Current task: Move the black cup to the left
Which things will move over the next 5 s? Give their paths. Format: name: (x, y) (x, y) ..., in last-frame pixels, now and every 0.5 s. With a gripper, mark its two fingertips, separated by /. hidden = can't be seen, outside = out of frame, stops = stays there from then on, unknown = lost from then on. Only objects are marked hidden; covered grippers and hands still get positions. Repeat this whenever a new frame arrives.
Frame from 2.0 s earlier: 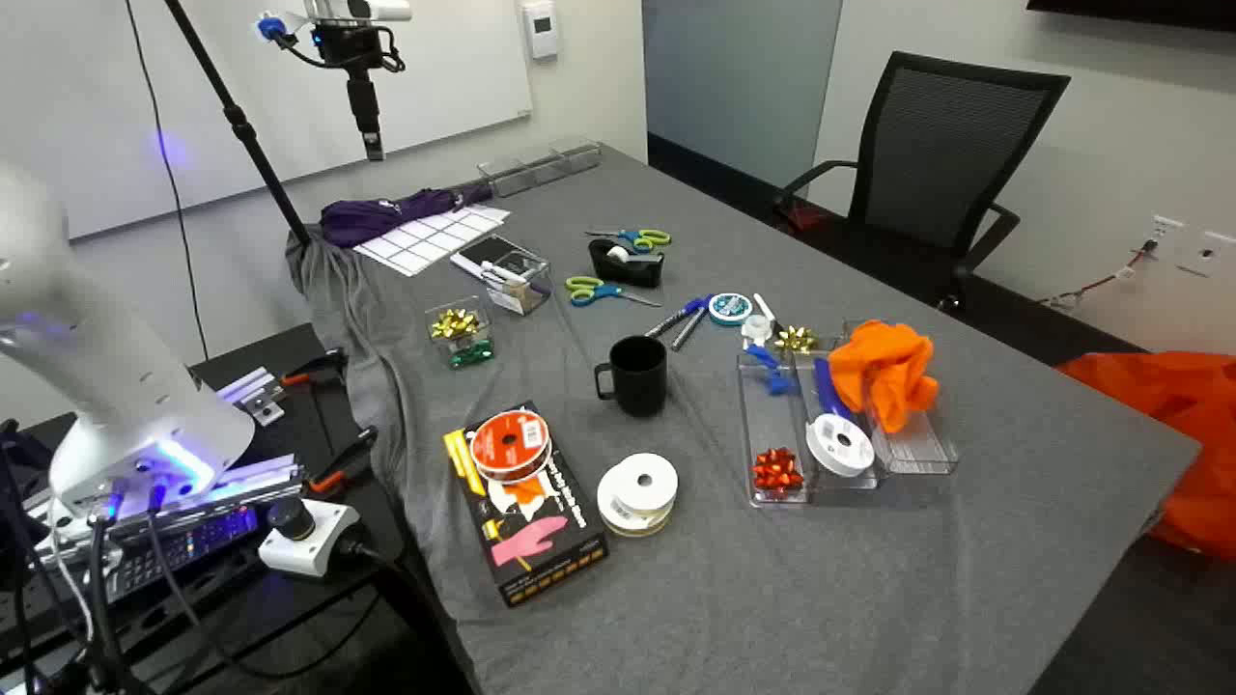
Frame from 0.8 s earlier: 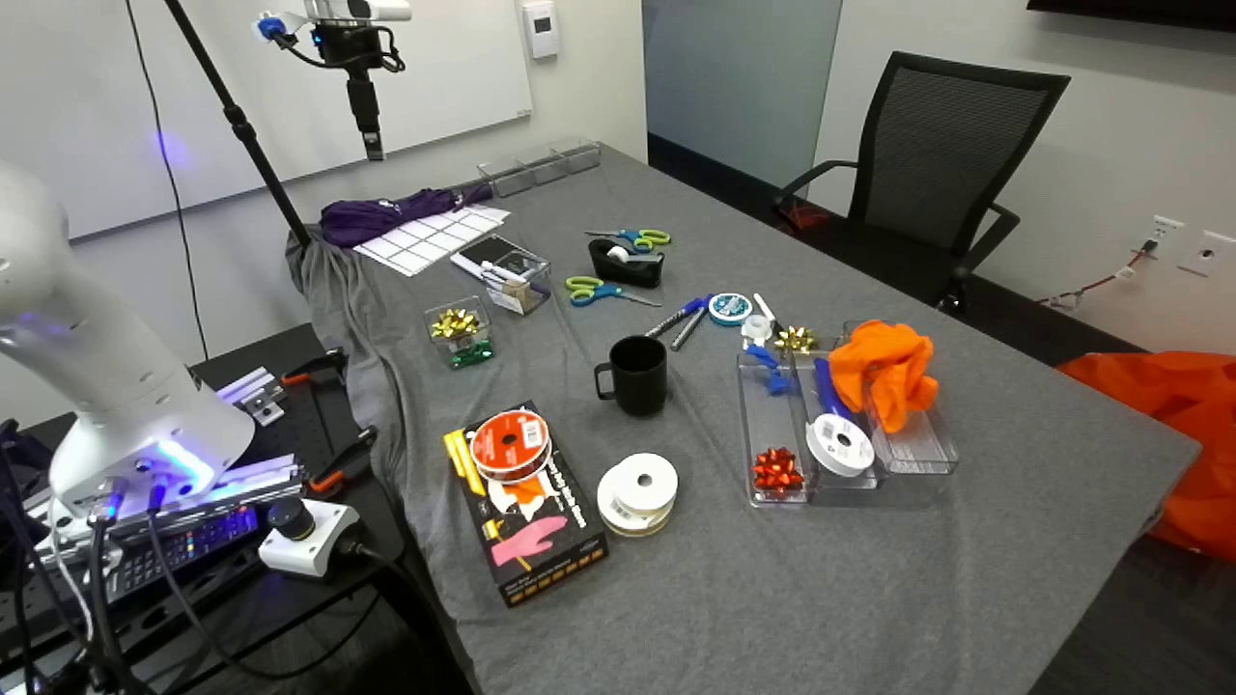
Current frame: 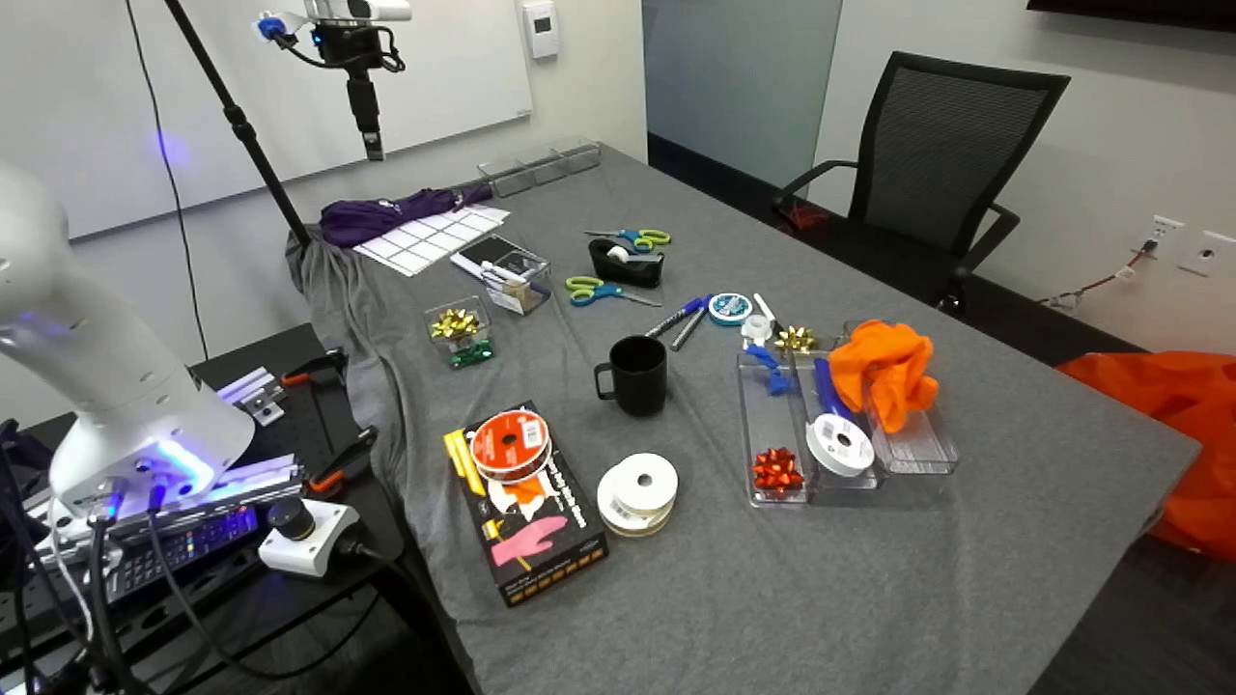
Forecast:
gripper: (380, 157)/(376, 144) (380, 157)/(376, 144) (380, 157)/(376, 144) (380, 157)/(376, 144) (380, 157)/(376, 144) (384, 156)/(381, 143) (397, 162)/(395, 147) (420, 198)/(417, 186) (458, 235)/(452, 223) (507, 246)/(502, 216) (520, 251)/(515, 219)

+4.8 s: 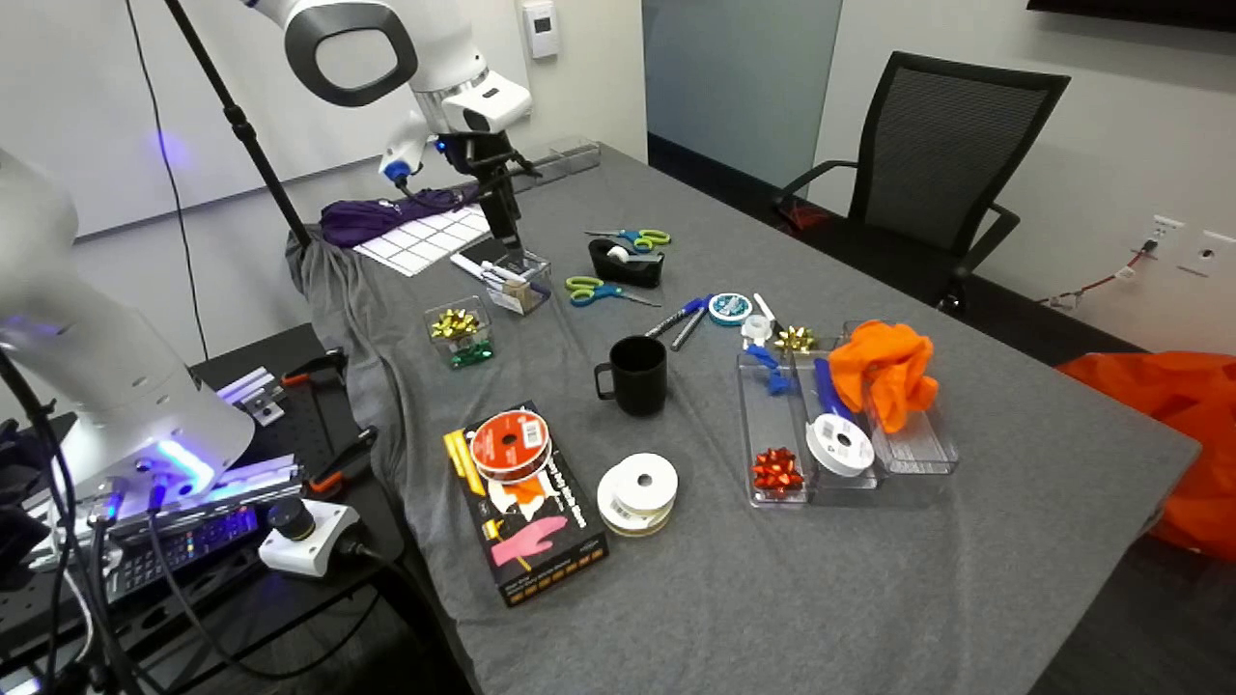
black cup: (635, 376) (635, 376) (635, 376) (635, 376) (635, 376) (635, 376) (635, 376) (637, 374) (635, 365) (621, 342) (601, 311)
gripper: (519, 251)/(515, 219) (525, 254)/(520, 222) (547, 306)/(544, 271) (572, 353)/(569, 318) (602, 376)/(596, 341) (617, 394)/(610, 360) (615, 400)/(605, 366) (613, 397)/(607, 379) (610, 390)/(608, 383) (607, 362)/(606, 356) (581, 330)/(580, 325)

